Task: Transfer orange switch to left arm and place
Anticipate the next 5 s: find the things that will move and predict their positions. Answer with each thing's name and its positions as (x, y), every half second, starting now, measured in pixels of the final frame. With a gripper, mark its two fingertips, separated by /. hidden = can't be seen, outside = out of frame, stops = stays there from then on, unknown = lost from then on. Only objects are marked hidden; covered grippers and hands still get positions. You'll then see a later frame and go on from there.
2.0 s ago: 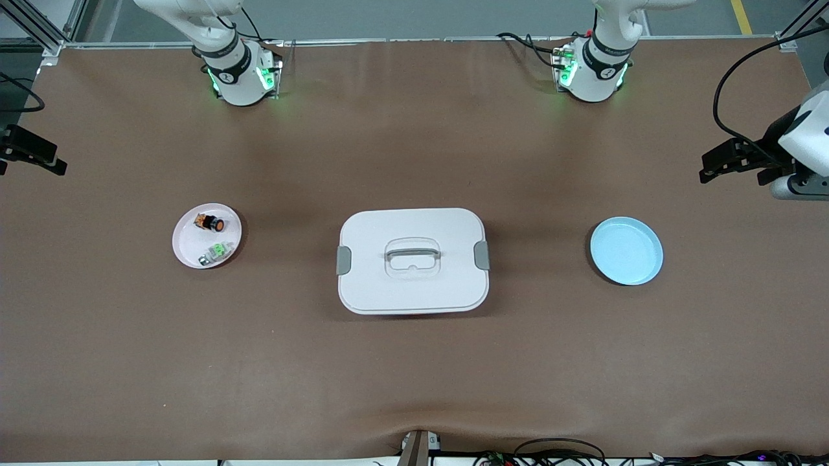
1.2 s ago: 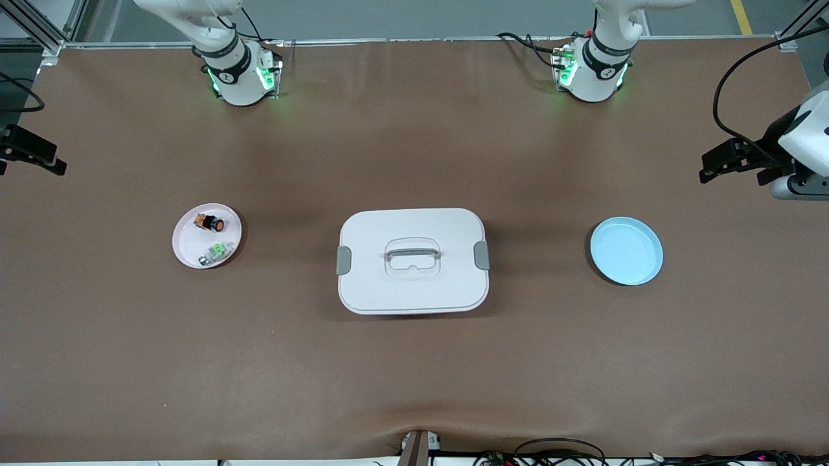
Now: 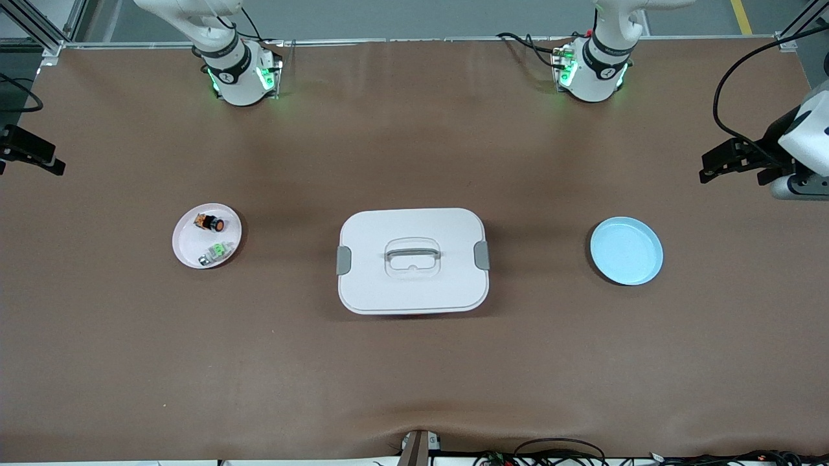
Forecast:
robot's right gripper: (5, 169)/(61, 170) (5, 169)/(61, 170) (3, 170)/(59, 171) (24, 187)/(76, 188) (38, 224)/(88, 225) (91, 239)/(133, 242) (132, 233)/(164, 241) (159, 218)/(187, 227) (174, 216)/(201, 224) (184, 215)/(212, 223) (189, 217)/(216, 225)

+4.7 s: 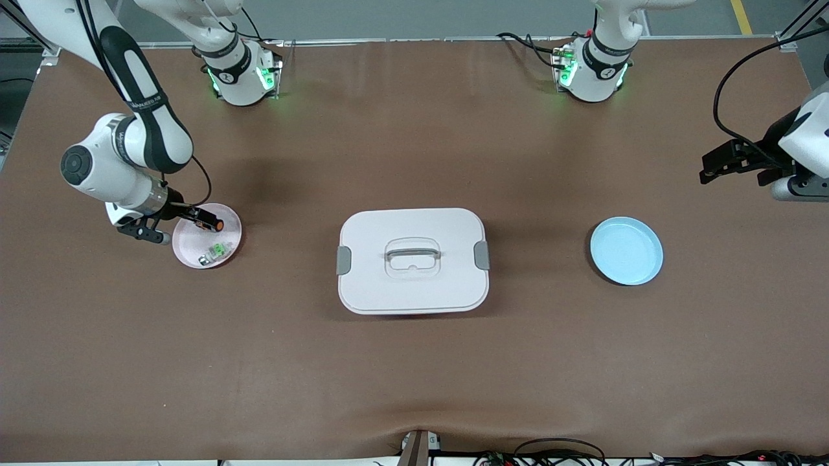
orange and black switch: (210, 223) (210, 223) (210, 223) (212, 223) (215, 222) (215, 220) (233, 218) (282, 213) (337, 204) (385, 200) (425, 199)
robot's left gripper: (703, 179)/(756, 181) (703, 179)/(756, 181) (703, 179)/(756, 181) (703, 179)/(756, 181) (703, 180)/(756, 181) (703, 180)/(756, 182) (696, 170)/(746, 174) (695, 152)/(731, 161) (667, 151)/(687, 162) (616, 155)/(632, 168) (559, 160)/(580, 172)
robot's right gripper: (185, 215)/(213, 223) (190, 218)/(218, 225) (191, 218)/(219, 225) (196, 218)/(222, 225) (203, 217)/(224, 222) (205, 212)/(223, 221) (221, 206)/(239, 223) (279, 199)/(294, 221) (339, 190)/(350, 220) (393, 186)/(401, 220) (431, 187)/(437, 222)

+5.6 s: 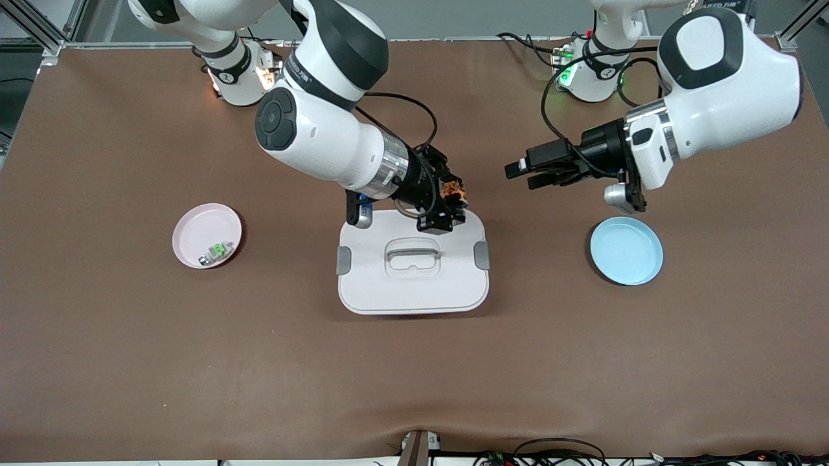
orange and black switch: (452, 194) (457, 192) (457, 193) (461, 195) (460, 198) (463, 204) (465, 209) (507, 214) (567, 215) (613, 218) (653, 228)
robot's left gripper: (506, 173)/(527, 184) (486, 179)/(507, 190) (467, 182)/(490, 194) (450, 182)/(475, 194) (448, 190)/(462, 196) (449, 191)/(458, 195) (452, 195)/(461, 199) (481, 203)/(491, 207) (549, 201)/(561, 200) (609, 218)/(620, 211) (649, 234)/(655, 223)
robot's right gripper: (458, 185)/(461, 220) (462, 182)/(465, 219) (464, 184)/(466, 220) (466, 182)/(468, 219) (466, 182)/(468, 219) (467, 182)/(468, 220) (455, 186)/(454, 236) (403, 200)/(409, 249) (317, 202)/(345, 235) (238, 217)/(282, 230) (136, 240)/(184, 236)

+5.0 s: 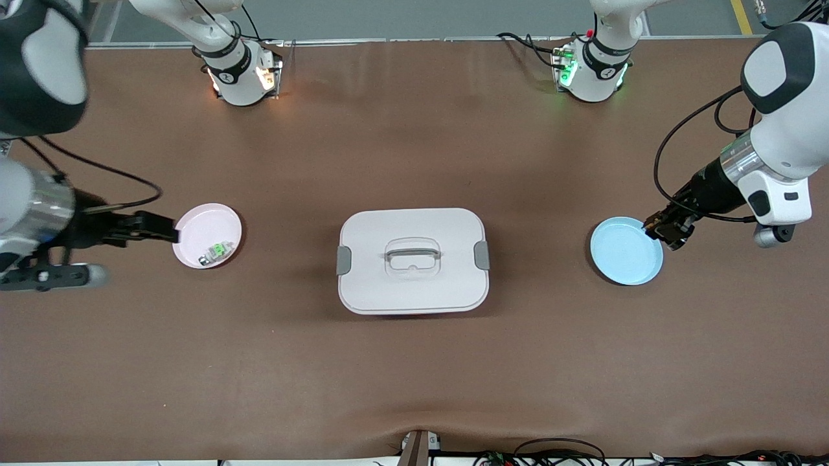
orange and black switch: (657, 229) (660, 237) (657, 249) (642, 261) (627, 259) (623, 250) (618, 245) stops
robot's left gripper: (651, 235)/(656, 224) (663, 245)/(666, 231) (661, 258)/(661, 244) (643, 271)/(641, 257) (625, 267)/(624, 254) (624, 257)/(623, 245) (616, 254)/(615, 242) (610, 250)/(610, 238) (618, 248)/(617, 237) (614, 249)/(613, 237) (615, 254)/(614, 232)
robot's right gripper: (125, 241)/(173, 237) (53, 243)/(105, 237) (44, 239)/(94, 237) (29, 234)/(80, 234) (8, 222)/(61, 225) (16, 215)/(69, 219) (29, 189)/(80, 192) (20, 186)/(72, 189) (19, 186)/(71, 189) (16, 184)/(69, 187) (20, 179)/(72, 182)

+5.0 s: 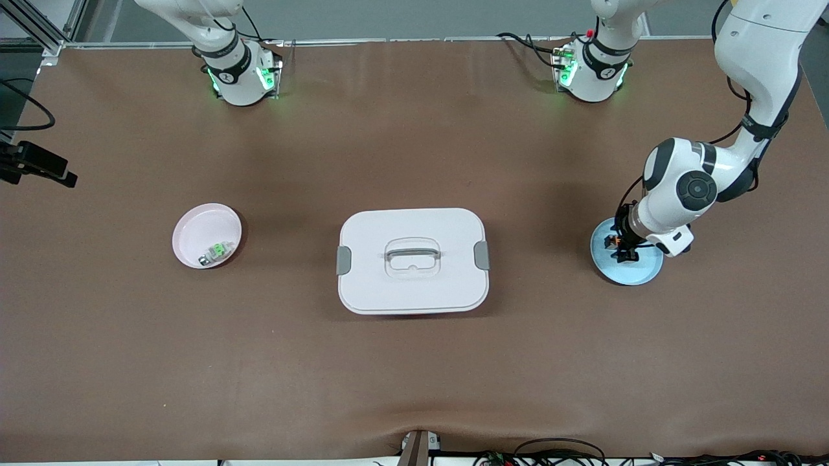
robot's left gripper: (615, 256)/(614, 231) (625, 265)/(622, 233) (631, 270)/(628, 237) (634, 274)/(632, 240) (634, 261)/(648, 232) (624, 246)/(654, 232) (619, 240)/(654, 237) (630, 242)/(668, 242) (655, 237)/(697, 237) (676, 229)/(721, 227) (684, 220)/(732, 219)

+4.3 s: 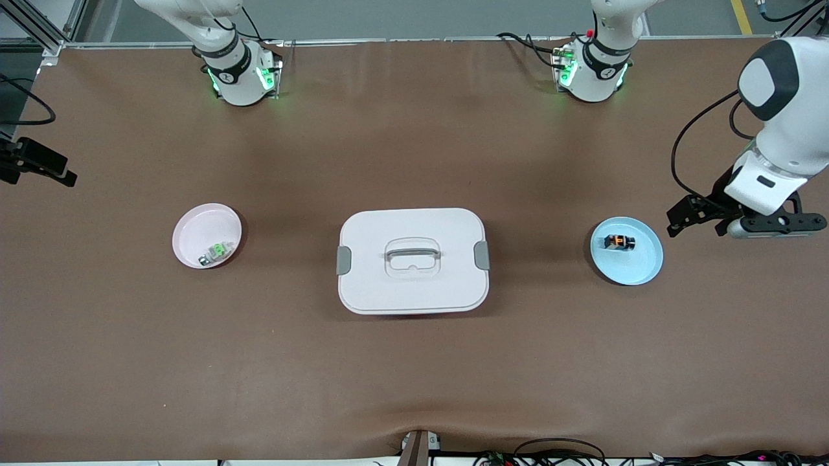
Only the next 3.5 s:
robot's left gripper: (672, 234)/(716, 233) (684, 220)/(731, 219) (685, 221)/(732, 220) (685, 224)/(731, 223) (685, 225)/(731, 223) (692, 222)/(739, 220) (704, 187)/(754, 187) (703, 160)/(757, 161)

